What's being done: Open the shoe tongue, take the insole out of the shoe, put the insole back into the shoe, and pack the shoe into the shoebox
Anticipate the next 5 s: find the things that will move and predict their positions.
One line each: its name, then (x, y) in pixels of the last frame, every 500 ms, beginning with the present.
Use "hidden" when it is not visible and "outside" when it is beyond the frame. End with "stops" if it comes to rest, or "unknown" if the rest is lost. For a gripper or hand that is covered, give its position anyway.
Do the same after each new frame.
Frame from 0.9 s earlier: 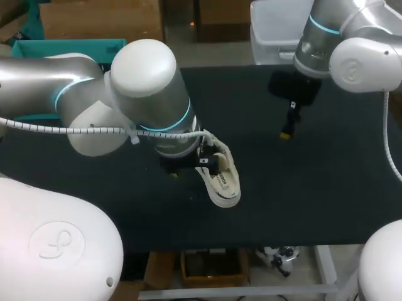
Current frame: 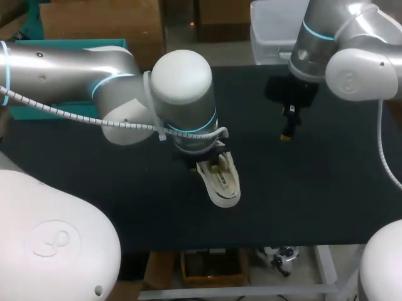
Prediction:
black and white canvas shoe: (213, 162) (213, 162) (209, 162) (191, 148) (159, 106) (121, 63) (81, 40) (66, 47) (65, 59) (69, 70) (72, 78)
robot's left gripper: (203, 165) (200, 159) (204, 159) (186, 136) (152, 88) (114, 35) (71, 17) (59, 27) (59, 42) (66, 58) (73, 64)

